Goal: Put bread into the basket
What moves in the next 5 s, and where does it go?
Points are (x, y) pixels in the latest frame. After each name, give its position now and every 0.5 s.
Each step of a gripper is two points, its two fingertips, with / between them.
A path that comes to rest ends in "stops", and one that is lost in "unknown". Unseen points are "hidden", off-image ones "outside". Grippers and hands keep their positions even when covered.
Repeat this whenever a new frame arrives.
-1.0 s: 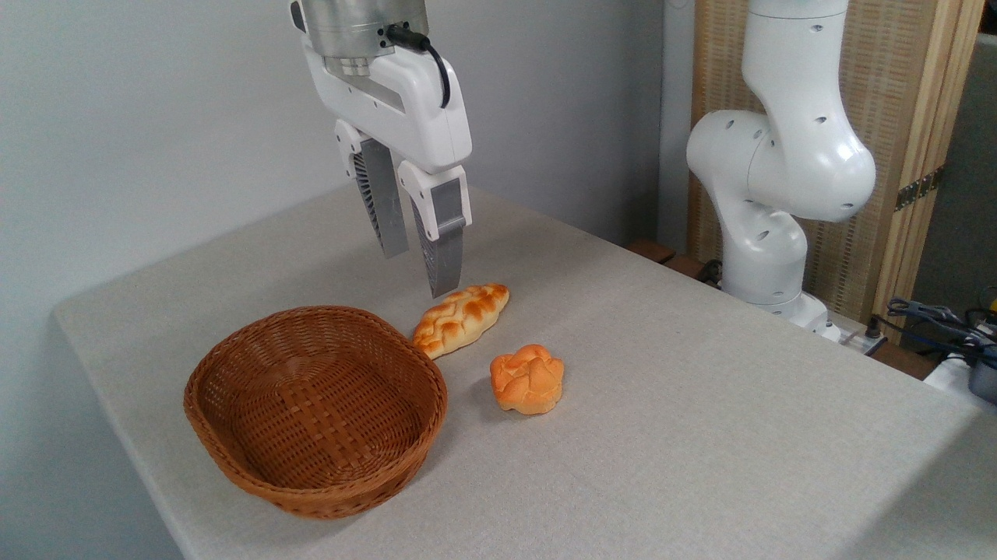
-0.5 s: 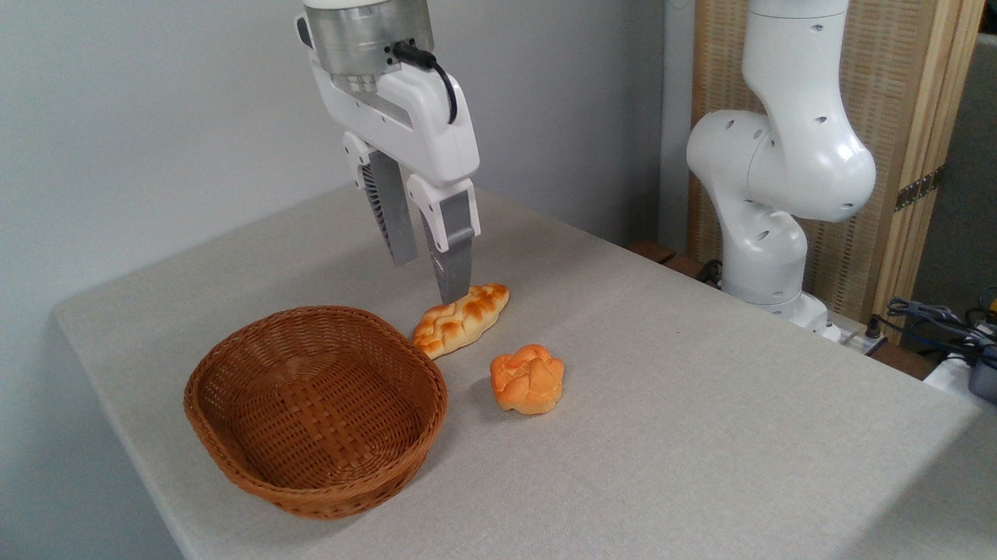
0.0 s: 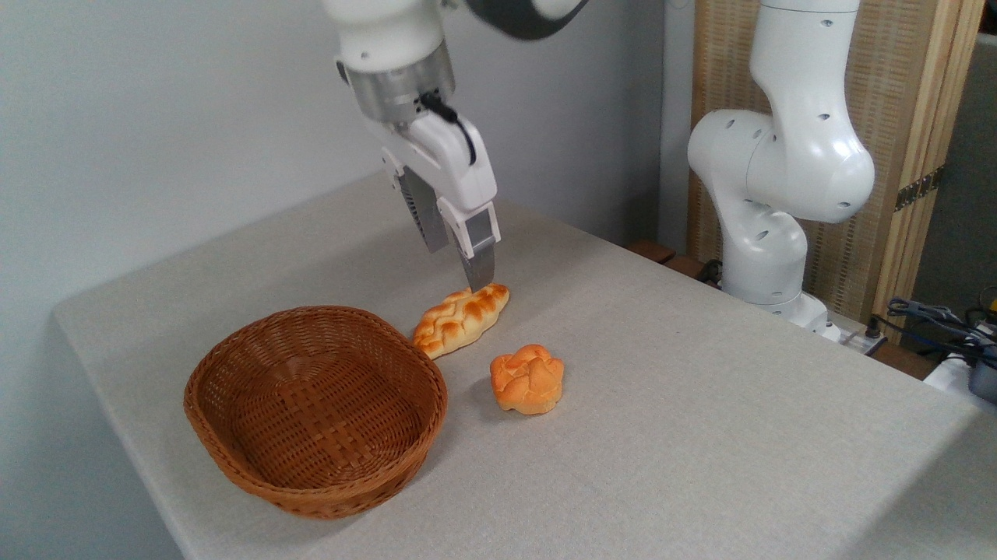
long braided bread: (461, 320) (461, 320) (460, 320) (460, 304) (443, 281) (353, 286) (286, 347) (280, 354) (285, 378) (293, 389) (293, 389)
robot gripper: (438, 247)/(481, 288) (433, 282)/(472, 316) (435, 300)/(468, 328) (441, 286)/(467, 308) (428, 261)/(448, 279) (346, 267)/(359, 285) (287, 329)/(293, 348) (279, 331)/(286, 356) (272, 316)/(287, 356) (298, 291)/(325, 327) (402, 235)/(447, 267)

